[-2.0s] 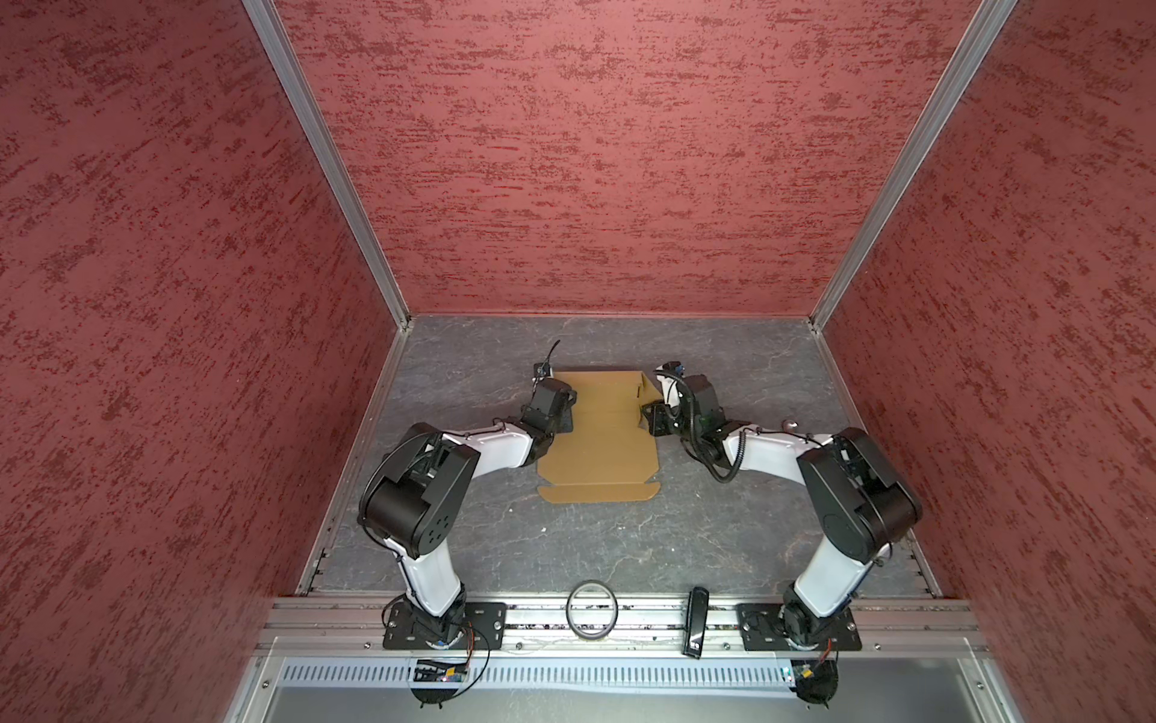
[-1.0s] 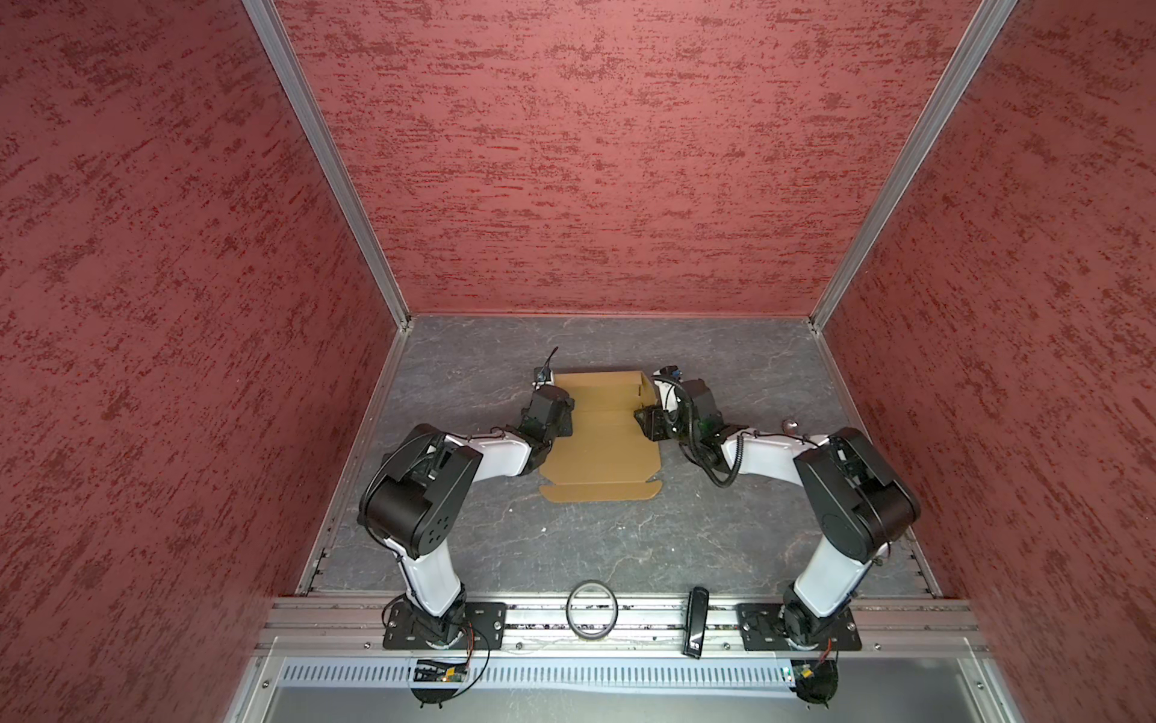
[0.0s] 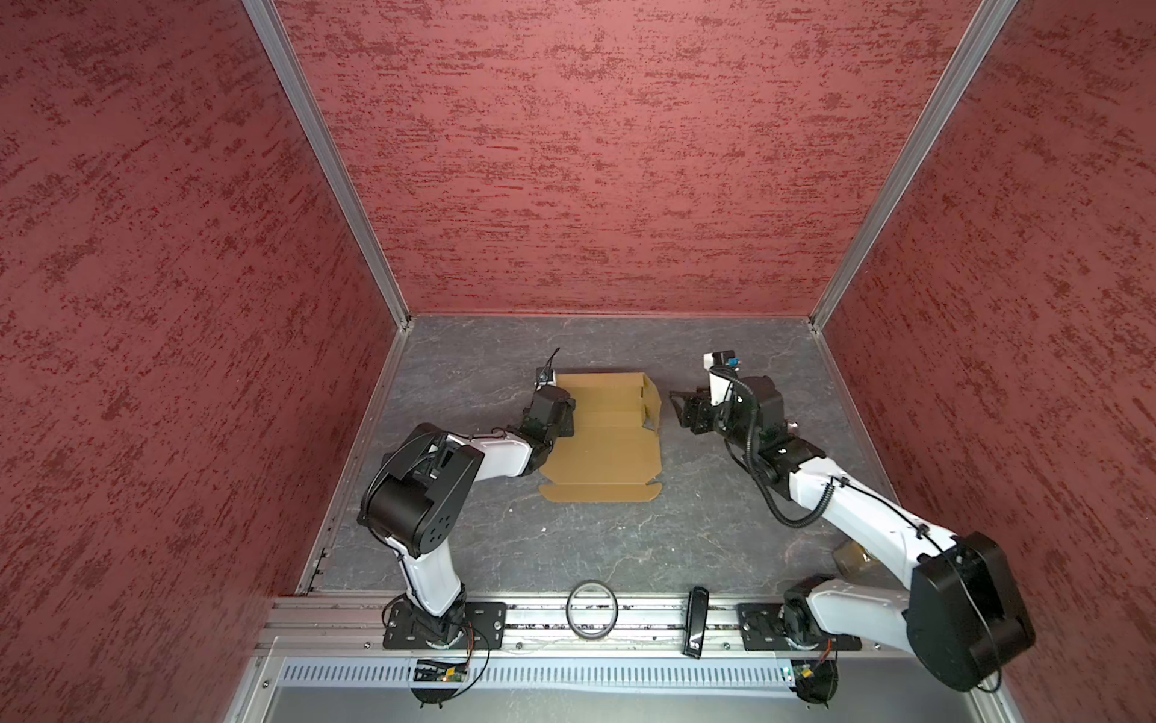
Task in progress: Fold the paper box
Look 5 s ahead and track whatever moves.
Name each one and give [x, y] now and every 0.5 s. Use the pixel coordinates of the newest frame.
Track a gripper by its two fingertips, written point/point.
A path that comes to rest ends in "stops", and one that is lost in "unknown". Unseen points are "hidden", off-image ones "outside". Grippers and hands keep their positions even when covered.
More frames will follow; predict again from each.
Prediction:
robot's right gripper: [671, 394]/[697, 390] [670, 417]/[689, 414] [654, 413]/[671, 407] [640, 404]/[656, 396] [632, 404]/[646, 396] [638, 397]/[646, 393] [641, 392]/[648, 390] stops

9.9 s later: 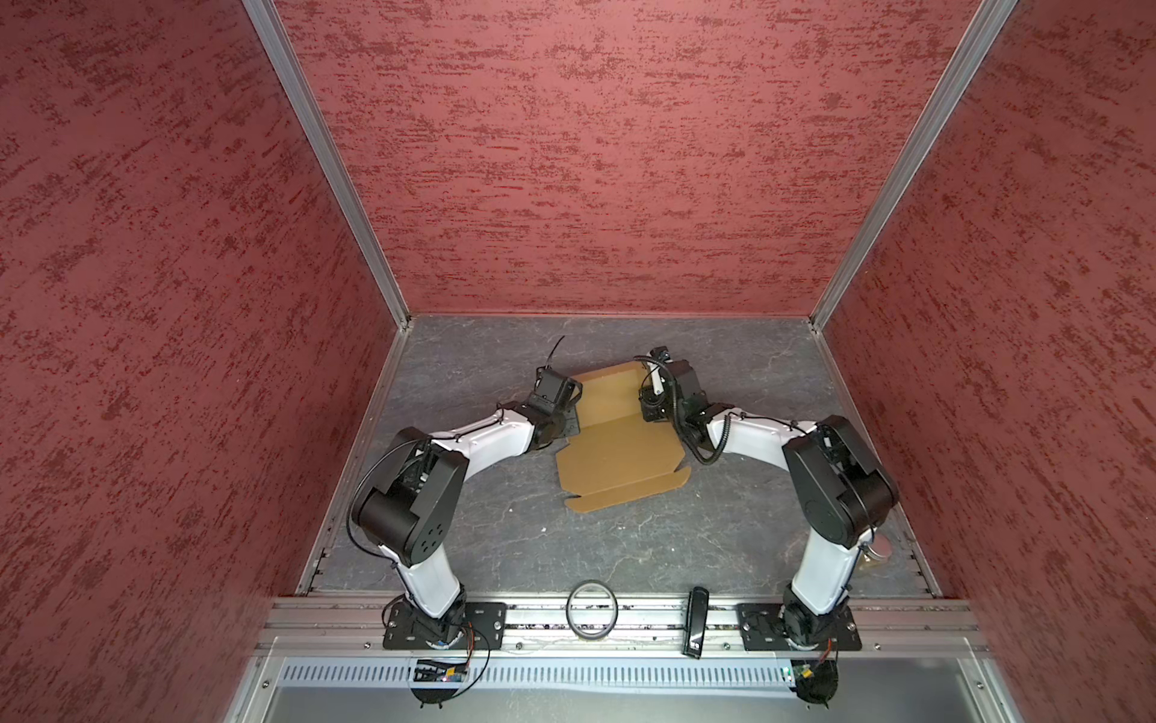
robot's right gripper: [643, 391]/[656, 388] [647, 390]/[661, 387] [647, 380]/[651, 379] [647, 373]/[649, 373] [644, 377]/[652, 375] [640, 375]/[655, 371] [639, 381]/[658, 375] [644, 393]/[668, 387] [657, 382]/[686, 375] [672, 382]/[702, 377] [672, 379]/[701, 374]

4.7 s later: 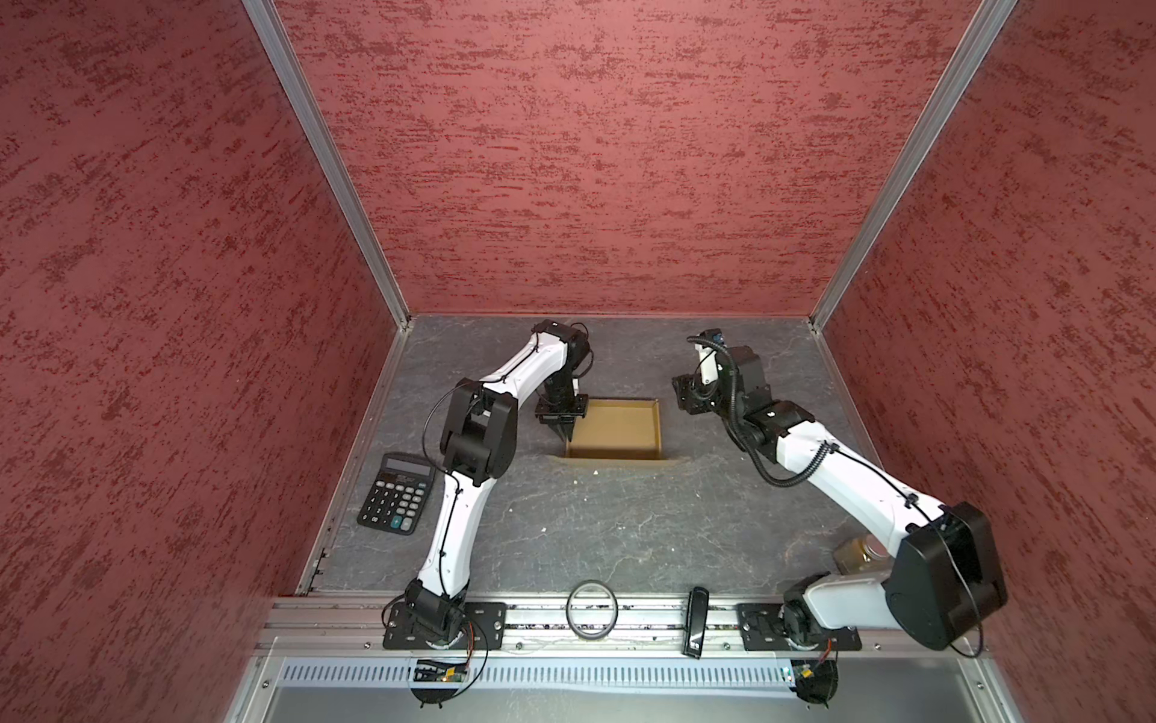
robot's left gripper: [566, 440]/[570, 440] [559, 439]/[573, 439] [548, 400]/[571, 397] [498, 371]/[527, 363] [519, 464]/[545, 458] [565, 459]/[587, 455] [572, 414]/[593, 410] [583, 379]/[603, 376] [603, 361]/[622, 360] [608, 347]/[627, 344] [559, 345]/[593, 343]
robot's right gripper: [674, 381]/[703, 376] [671, 379]/[700, 374] [677, 376]/[707, 372] [695, 368]/[721, 368] [677, 388]/[692, 386] [661, 416]/[675, 412] [648, 428]/[659, 422] [618, 433]/[629, 426] [601, 435]/[612, 429] [596, 421]/[607, 417] [640, 393]/[656, 389]

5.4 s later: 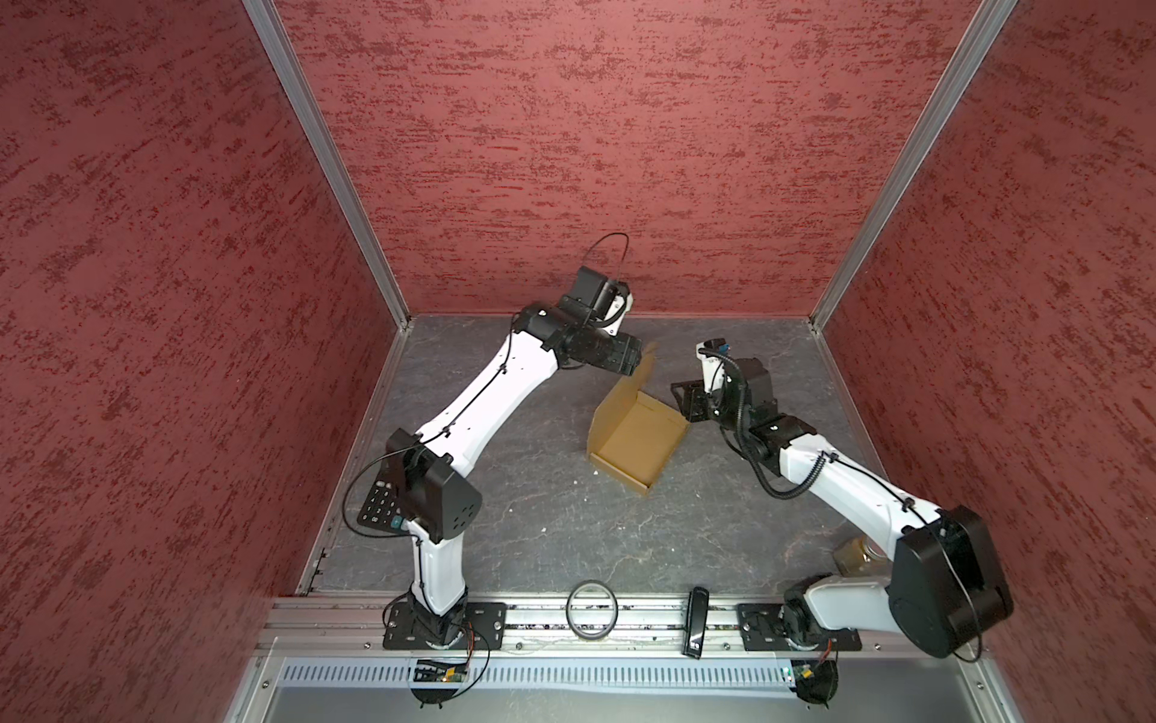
robot's left gripper: [604, 349]/[637, 359] [620, 379]/[637, 391] [620, 383]/[626, 389] [621, 377]/[623, 380] stops
robot's right gripper: [671, 387]/[688, 385] [686, 382]/[702, 381] [682, 387]/[698, 386] [687, 388]/[705, 387] [670, 391]/[687, 384] [663, 368]/[679, 358] [661, 370]/[672, 362] [661, 370]/[668, 365] stops

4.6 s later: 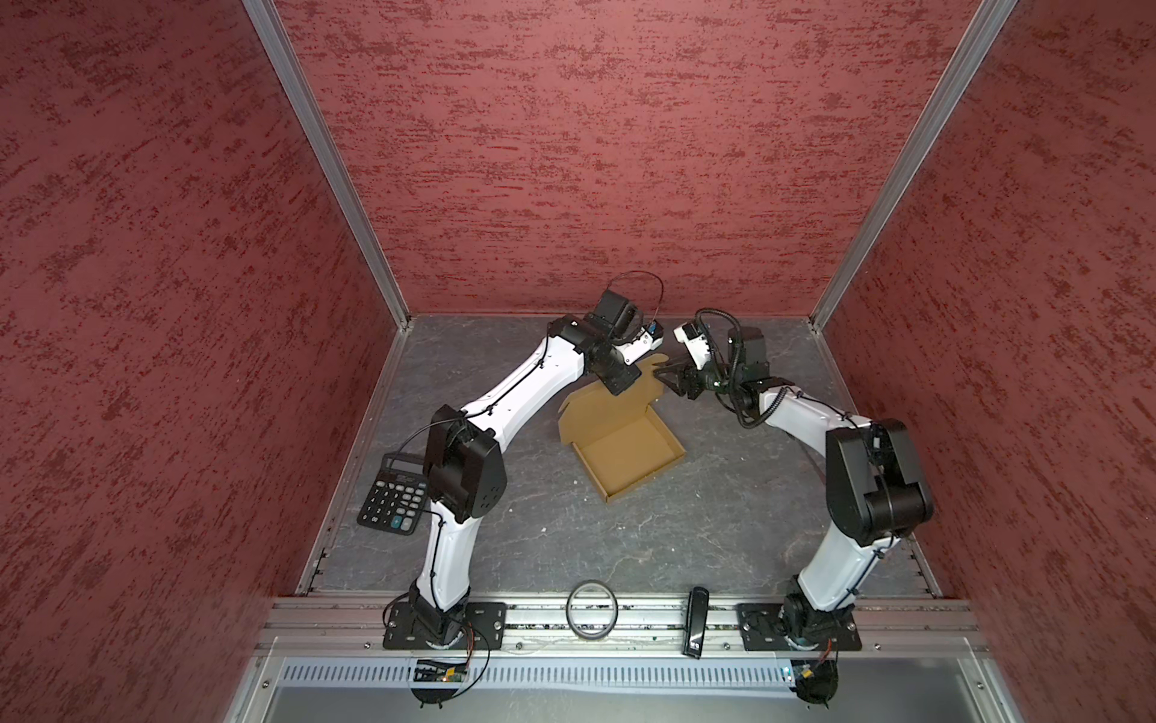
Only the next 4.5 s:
brown cardboard box: [621, 428] [621, 428] [623, 428] [620, 429] [609, 425] [601, 410] [601, 410] [601, 410] [603, 407] [606, 401]
robot's left gripper: [627, 375]/[629, 377] [627, 375]/[629, 377] [627, 374]/[628, 376] [627, 371]/[629, 373] [615, 361]/[626, 372] [520, 353]/[546, 360] [531, 368]/[554, 372] [538, 360]/[558, 364] [551, 361]/[559, 363] [560, 363]/[562, 364]
robot's right gripper: [655, 372]/[666, 363] [653, 373]/[661, 366] [652, 373]/[657, 369] [648, 375]/[649, 374] [652, 383]/[652, 382] [654, 385]/[654, 384] [655, 386]/[655, 386] [655, 386]/[655, 386] [655, 382]/[656, 382] [655, 375]/[656, 375]

